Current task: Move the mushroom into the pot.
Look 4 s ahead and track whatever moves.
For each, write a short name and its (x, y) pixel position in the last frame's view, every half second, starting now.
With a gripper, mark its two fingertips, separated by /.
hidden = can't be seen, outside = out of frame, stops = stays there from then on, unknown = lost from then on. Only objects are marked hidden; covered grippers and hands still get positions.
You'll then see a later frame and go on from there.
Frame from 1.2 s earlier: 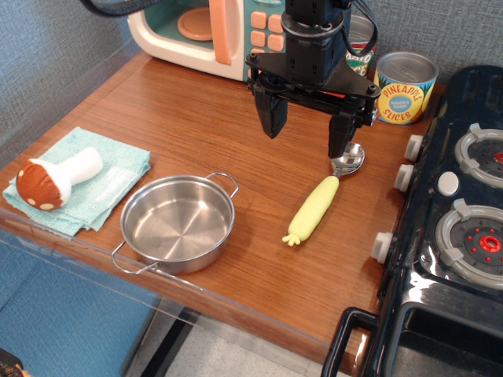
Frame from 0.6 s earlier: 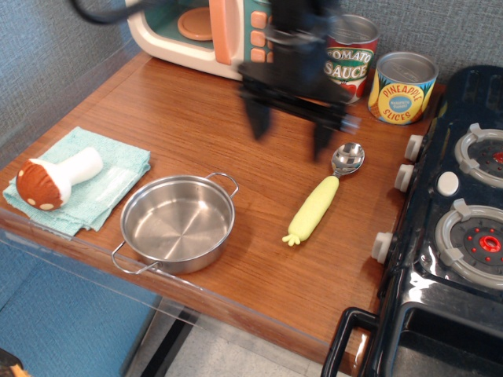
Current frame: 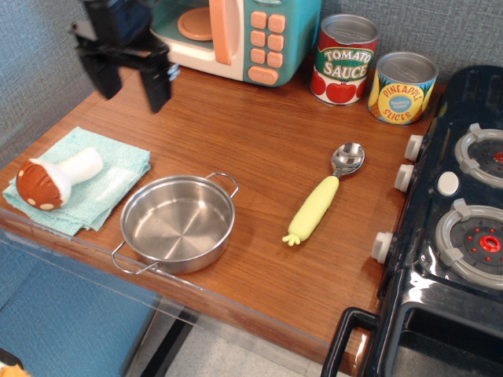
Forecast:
plush mushroom with brown cap: (57, 179) (57, 179) (57, 179) (59, 171) (64, 158) (122, 140) (156, 175) (184, 207) (182, 218)
black robot gripper: (108, 98)/(156, 112) (45, 128)/(87, 143) (44, 152)/(84, 168) (51, 154)/(83, 169) (65, 141)/(84, 154) (123, 122)/(142, 137) (159, 152)/(180, 168) (183, 170)/(212, 190) (168, 151)/(217, 179)

